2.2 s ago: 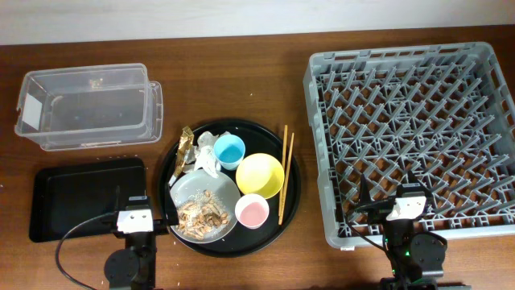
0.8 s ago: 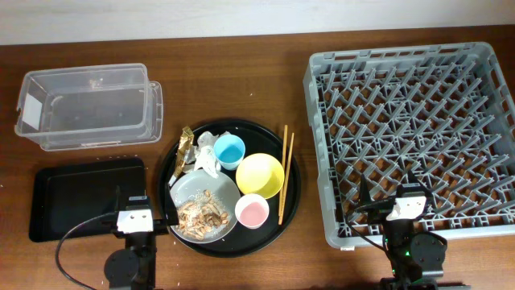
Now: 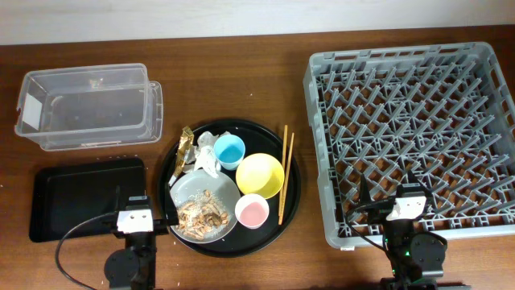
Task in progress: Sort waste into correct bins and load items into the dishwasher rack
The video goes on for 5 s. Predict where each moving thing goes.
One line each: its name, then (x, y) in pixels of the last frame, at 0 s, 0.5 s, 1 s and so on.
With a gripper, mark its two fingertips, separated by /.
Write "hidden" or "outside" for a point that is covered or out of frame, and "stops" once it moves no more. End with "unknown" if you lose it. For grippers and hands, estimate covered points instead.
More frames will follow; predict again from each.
robot's left gripper: (120, 187)/(165, 183) (120, 187)/(165, 183) (120, 187)/(165, 183) (120, 187)/(165, 183) (120, 187)/(165, 183) (120, 187)/(165, 183) (120, 187)/(165, 183) (120, 187)/(165, 183) (120, 187)/(165, 183) (121, 187)/(166, 183) (179, 180)/(216, 206)

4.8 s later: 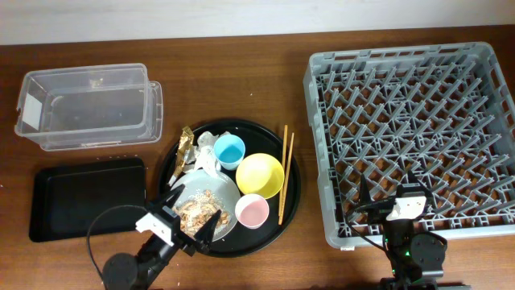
crumpled white napkin: (204, 153) (204, 153) (204, 153) (204, 153) (205, 153) (206, 153) (205, 150) (204, 144) (173, 115) (126, 76) (121, 102)
robot's left gripper: (183, 185)/(218, 208) (143, 178)/(186, 184) (151, 180)/(190, 176) (166, 164)/(194, 162) (181, 156)/(204, 156) (191, 157)/(205, 157) (200, 159)/(200, 159) (190, 152)/(190, 152) (160, 118)/(160, 118) (109, 82)/(109, 82) (78, 94)/(107, 83)

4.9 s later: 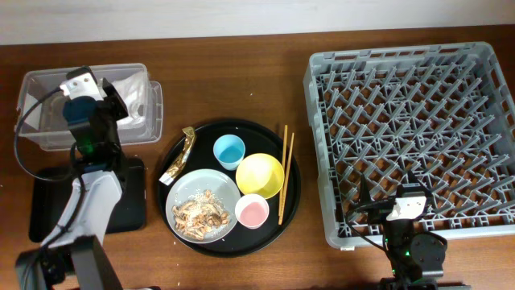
crumpled white napkin: (126, 100) (110, 107) stops
gold foil wrapper: (180, 156) (180, 156) (180, 156) (180, 156) (180, 156) (180, 156) (180, 156) (178, 160) (154, 128) hidden (110, 105)
robot's left gripper: (81, 90)/(106, 81) (88, 106)/(133, 96) (153, 152)/(190, 152) (150, 148)/(194, 149) (146, 141)/(189, 140) (158, 146)/(193, 145) (175, 143)/(198, 144) (184, 149)/(195, 150) (171, 111)/(171, 111) (85, 64)/(96, 60) (79, 91)/(110, 78)

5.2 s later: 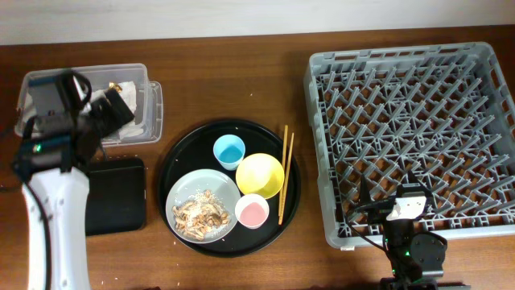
robot's left gripper: (82, 126)/(121, 103) (118, 183)/(153, 154) (93, 193)/(127, 160) stops
robot's right gripper: (364, 175)/(407, 172) (364, 175)/(407, 172) (364, 175)/(407, 172) (329, 195)/(364, 170) (339, 214)/(365, 174) (317, 154)/(337, 131) (235, 184)/(271, 177) (216, 209)/(257, 202) (219, 217)/(258, 208) (225, 214)/(246, 210) (234, 212)/(241, 211)

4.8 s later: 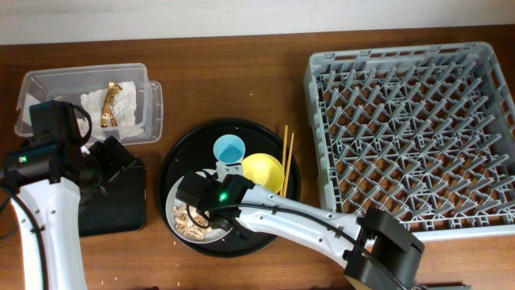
pink cup: hidden hidden hidden (381, 109) (360, 127) (369, 130) (383, 141) (388, 149) stops
robot's right gripper: (232, 213)/(243, 211) (238, 213)/(238, 213) (267, 156)/(268, 156) (385, 100)/(385, 100) (375, 118)/(375, 118) (387, 123)/(387, 124) (406, 140)/(408, 144) (387, 131)/(389, 132) (222, 152)/(251, 139) (204, 161)/(221, 152) (209, 149)/(209, 149)

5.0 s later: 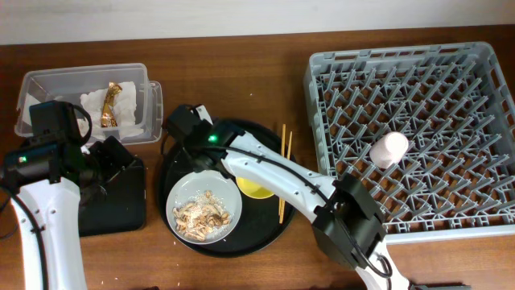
blue cup: hidden (338, 89) (348, 151) (344, 179) (355, 181) (364, 180) (373, 187) (376, 193) stops
yellow bowl: (260, 176) (260, 176) (260, 176) (260, 176) (260, 176) (260, 176) (260, 176) (260, 176) (260, 176) (262, 175) (320, 142)
robot's right gripper: (209, 149)/(209, 149) (326, 74)/(327, 74) (349, 140)/(349, 140) (357, 171)/(357, 171) (367, 174)/(367, 174) (370, 181)/(373, 185) (398, 191)/(406, 196) (319, 177)/(332, 175) (229, 166)/(245, 162) (239, 174)/(243, 173) (223, 154)/(224, 154)

